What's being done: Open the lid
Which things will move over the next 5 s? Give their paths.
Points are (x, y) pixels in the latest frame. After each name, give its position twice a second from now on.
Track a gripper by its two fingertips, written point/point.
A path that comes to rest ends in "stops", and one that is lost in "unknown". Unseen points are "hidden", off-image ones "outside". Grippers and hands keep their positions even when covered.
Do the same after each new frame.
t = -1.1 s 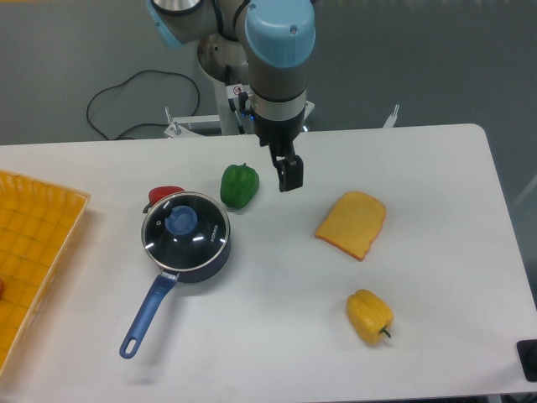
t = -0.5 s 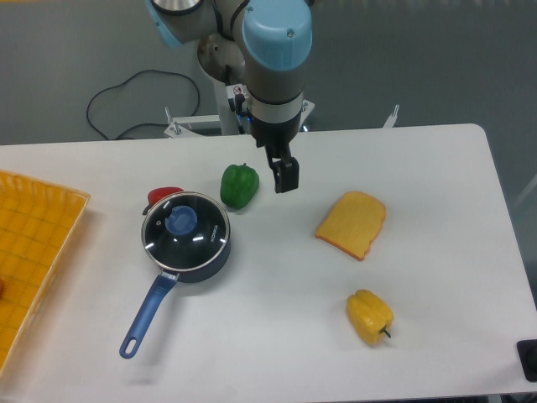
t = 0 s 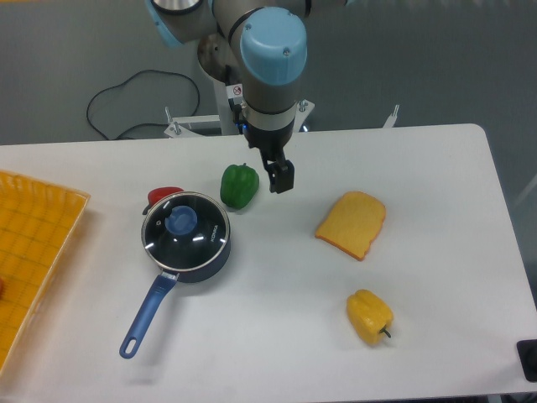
gripper: (275, 187)/(257, 145) (261, 196)/(232, 160) (248, 195)/(215, 162) (245, 198)/(204, 172) (224, 221)/(183, 198) (211, 232)/(172, 211) (207, 230)/(168, 209) (204, 230)/(165, 209) (202, 230)/(164, 209) stops

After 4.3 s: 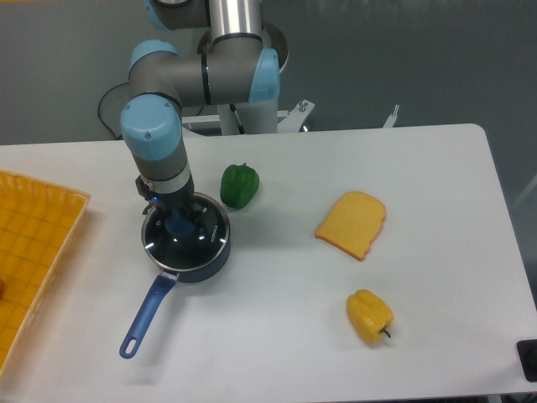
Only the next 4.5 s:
glass lid with blue knob: (185, 231) (185, 231) (185, 231) (185, 231) (185, 231) (186, 232) (187, 233) (189, 231) (203, 234) (229, 239)
gripper: (202, 229)/(164, 209) (200, 232)/(163, 211) (199, 232)/(163, 212) (199, 232)/(165, 212) (200, 232)/(167, 212) (198, 232)/(170, 215) (196, 231)/(173, 218) (196, 229)/(175, 218) (204, 233)/(185, 218) (236, 241)/(220, 222)

